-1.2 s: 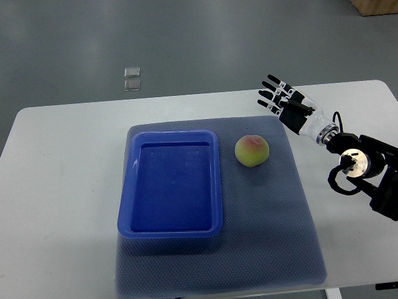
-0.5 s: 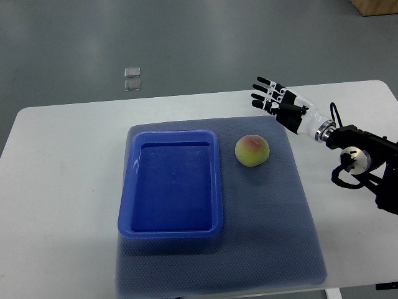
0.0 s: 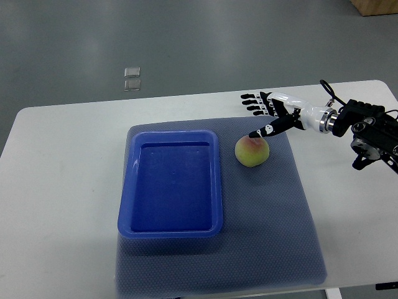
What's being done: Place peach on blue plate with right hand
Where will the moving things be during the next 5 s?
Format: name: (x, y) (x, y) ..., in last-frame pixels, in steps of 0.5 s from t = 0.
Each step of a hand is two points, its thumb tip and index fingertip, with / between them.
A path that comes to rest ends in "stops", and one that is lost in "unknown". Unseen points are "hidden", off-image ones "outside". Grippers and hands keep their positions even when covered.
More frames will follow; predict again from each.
yellow-red peach: (252, 151) (252, 151) (252, 151) (250, 150) (224, 136) (206, 147) (191, 164) (180, 179) stops
black and white robot hand: (250, 135)/(241, 97) (260, 157)/(235, 123) (262, 163)/(237, 130) (256, 162)/(236, 134) (230, 150)/(210, 123) (215, 158)/(189, 131) (203, 173)/(171, 144) (193, 179)/(160, 147) (193, 142)/(172, 100) (214, 117)/(213, 84) (233, 116)/(237, 89)

